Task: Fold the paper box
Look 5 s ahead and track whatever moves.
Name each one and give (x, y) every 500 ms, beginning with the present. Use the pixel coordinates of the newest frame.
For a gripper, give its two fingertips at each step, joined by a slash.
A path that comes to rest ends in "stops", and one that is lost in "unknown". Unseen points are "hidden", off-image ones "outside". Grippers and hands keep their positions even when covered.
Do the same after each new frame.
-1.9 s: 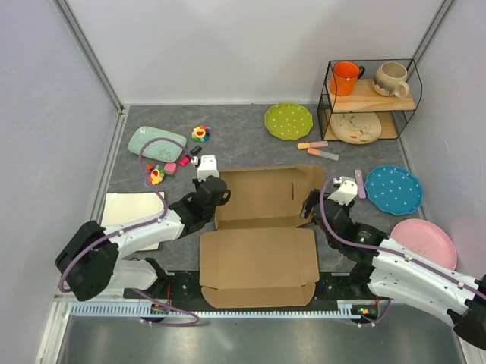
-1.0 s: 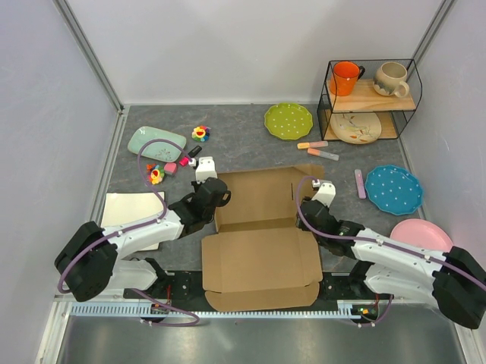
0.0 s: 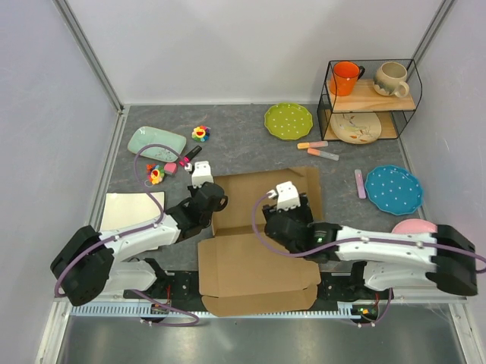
brown cardboard box: (260, 241) (260, 239) (260, 223) (259, 225) (257, 225) (259, 217) (259, 218) (257, 220) (253, 223) stops
robot's left gripper: (210, 190)/(210, 190) (208, 187)/(208, 187) (213, 167)/(213, 167) (213, 168)/(213, 168) (213, 168)/(213, 168) (212, 159)/(212, 159) (211, 164)/(211, 164) (211, 165)/(211, 165) stops
robot's right gripper: (274, 210)/(296, 203) (312, 187)/(327, 190) (313, 167)/(327, 172) (316, 158)/(323, 160) (300, 170)/(302, 170) (317, 169)/(335, 175) (316, 174)/(320, 175) (309, 178)/(309, 178) (294, 187)/(294, 187) (286, 190)/(301, 189) (325, 161)/(338, 165)

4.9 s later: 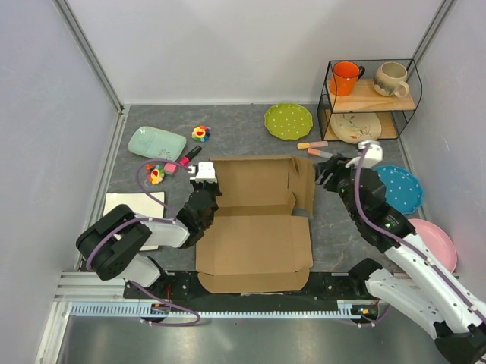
robot's left gripper: (212, 168)/(212, 168) (212, 169)/(212, 169) (214, 170)/(214, 170) (216, 170)/(216, 170) (218, 170)/(218, 170) (215, 167)/(223, 168) (220, 168)/(220, 168) (224, 165)/(224, 165) (220, 167)/(220, 167) stops
robot's right gripper: (316, 163)/(331, 166) (318, 189)/(330, 194) (296, 181)/(309, 183) (283, 177)/(298, 178) (295, 177)/(295, 177) (301, 173)/(301, 173) (300, 169)/(300, 169) (303, 169)/(303, 169) (293, 182)/(315, 181) (291, 181)/(314, 179) (291, 185)/(314, 184)

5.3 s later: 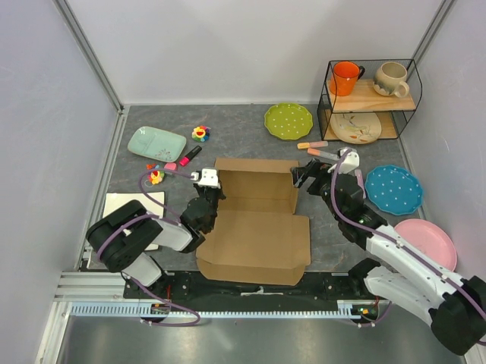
brown cardboard box: (254, 222) (255, 222) (256, 224) (262, 226) stops
robot's left gripper: (218, 169)/(218, 169) (217, 172)/(218, 172) (215, 180)/(231, 185) (218, 184)/(233, 194) (207, 181)/(221, 180) (222, 181)/(225, 180) (223, 179)/(227, 178) (223, 180)/(226, 180) (224, 180)/(227, 179) (226, 180)/(229, 179) (218, 172)/(230, 169)
robot's right gripper: (292, 168)/(313, 172) (283, 172)/(299, 174) (284, 175)/(301, 177) (285, 174)/(303, 176) (287, 177)/(304, 179) (289, 182)/(308, 183) (291, 182)/(307, 184) (292, 184)/(310, 186) (297, 173)/(310, 176) (306, 180)/(312, 181) (305, 167)/(326, 171)

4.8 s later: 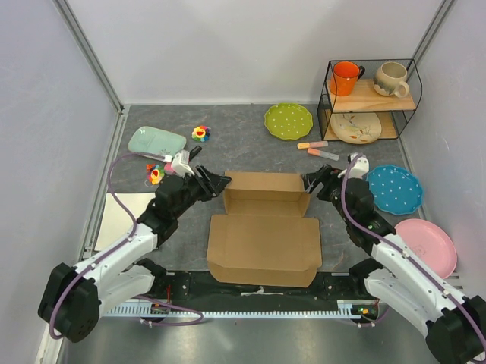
brown cardboard box: (264, 229) (264, 229) (264, 229) (264, 229) (264, 229) (257, 228) (245, 146) (243, 147) (246, 152) (234, 166) (233, 165)
robot's left gripper: (221, 180)/(229, 177) (202, 159)/(216, 156) (181, 187)/(195, 183) (175, 192)/(190, 186) (172, 195)/(188, 190) (169, 194)/(185, 188) (147, 169)/(163, 162) (161, 175)/(176, 170) (179, 184)/(192, 180) (185, 186)/(197, 182) (183, 188)/(195, 185)
robot's right gripper: (303, 174)/(322, 179) (288, 152)/(313, 147) (262, 205)/(278, 183) (263, 202)/(272, 181) (265, 188)/(269, 178) (269, 178)/(269, 178) (309, 126)/(309, 126) (304, 176)/(304, 176) (287, 205)/(287, 205) (260, 198)/(270, 213) (321, 151)/(338, 163)

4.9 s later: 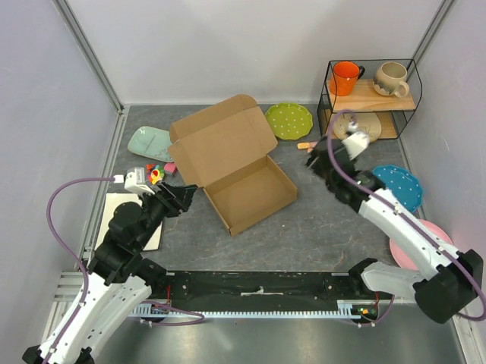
grey highlighter with orange cap: (323, 154) (323, 154) hidden hidden hidden hidden hidden (315, 193) (315, 192) (270, 185) (252, 199)
robot's left gripper: (183, 187)/(195, 184) (187, 192)/(200, 188) (190, 193)/(202, 189) (191, 193)/(204, 190) (191, 194)/(204, 191) (190, 195)/(203, 192) (191, 196)/(203, 193) (191, 196)/(204, 194) (192, 197)/(204, 194) (184, 194)/(197, 190) (178, 197)/(192, 193)
robot's right gripper: (309, 156)/(326, 167) (325, 156)/(343, 161) (311, 150)/(329, 148) (310, 150)/(327, 147) (309, 153)/(323, 151) (309, 165)/(324, 164) (313, 175)/(319, 176) (308, 185)/(324, 189) (313, 195)/(315, 195) (267, 166)/(270, 166) (246, 198)/(261, 193)

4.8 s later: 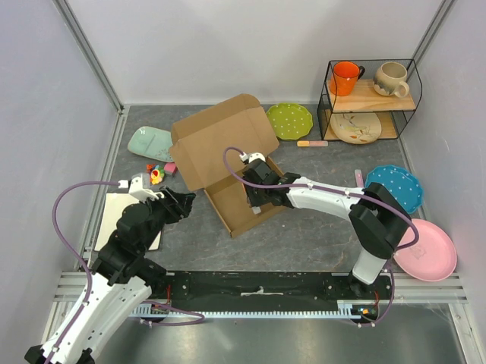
brown cardboard box: (233, 165) (233, 165) (233, 165) (252, 161) (260, 165) (261, 168) (258, 172) stops
grey highlighter with orange cap: (252, 198) (251, 201) (250, 203) (254, 198) (257, 203) (257, 206) (256, 209) stops
robot's left gripper: (180, 197)/(193, 193) (177, 197)/(191, 193) (173, 196)/(188, 192) (173, 196)/(189, 191) (183, 170)/(204, 168) (192, 153)/(208, 151) (205, 145)/(218, 144) (214, 157)/(216, 157) (218, 155)/(218, 155) stops
robot's right gripper: (250, 200)/(256, 197) (265, 171)/(283, 169) (279, 176)/(293, 174) (293, 186)/(294, 186) (300, 199)/(301, 199) (299, 204)/(301, 204) (297, 206)/(299, 206) (296, 206)/(298, 205) (291, 186)/(310, 185) (301, 160)/(322, 161) (303, 147)/(324, 149)

